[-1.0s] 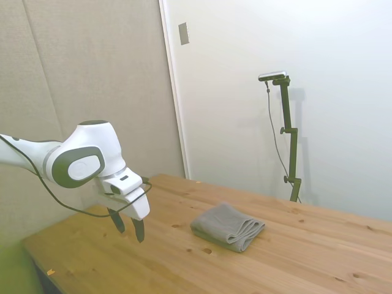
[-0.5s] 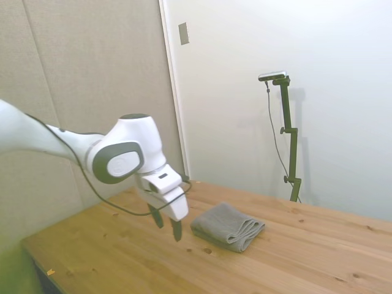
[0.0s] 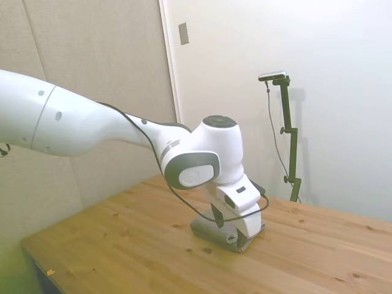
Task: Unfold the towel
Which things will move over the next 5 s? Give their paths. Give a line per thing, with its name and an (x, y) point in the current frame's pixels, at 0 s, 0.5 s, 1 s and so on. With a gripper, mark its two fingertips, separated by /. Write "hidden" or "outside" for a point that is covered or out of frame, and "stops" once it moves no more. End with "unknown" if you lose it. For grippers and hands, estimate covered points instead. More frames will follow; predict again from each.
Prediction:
gray towel: (227, 227) (227, 227) (227, 227) (227, 227) (227, 227) (227, 226) (226, 225) (218, 217) (207, 218) (202, 224) (201, 225)
gripper: (240, 245)/(222, 226) (243, 250)/(225, 229) (234, 246)/(216, 226) (232, 245)/(214, 226) (230, 243)/(213, 226) (227, 240)/(217, 230) (225, 221)/(225, 220) (199, 188)/(199, 188) (167, 193)/(167, 193) (158, 205)/(157, 205) (166, 207)/(156, 204)

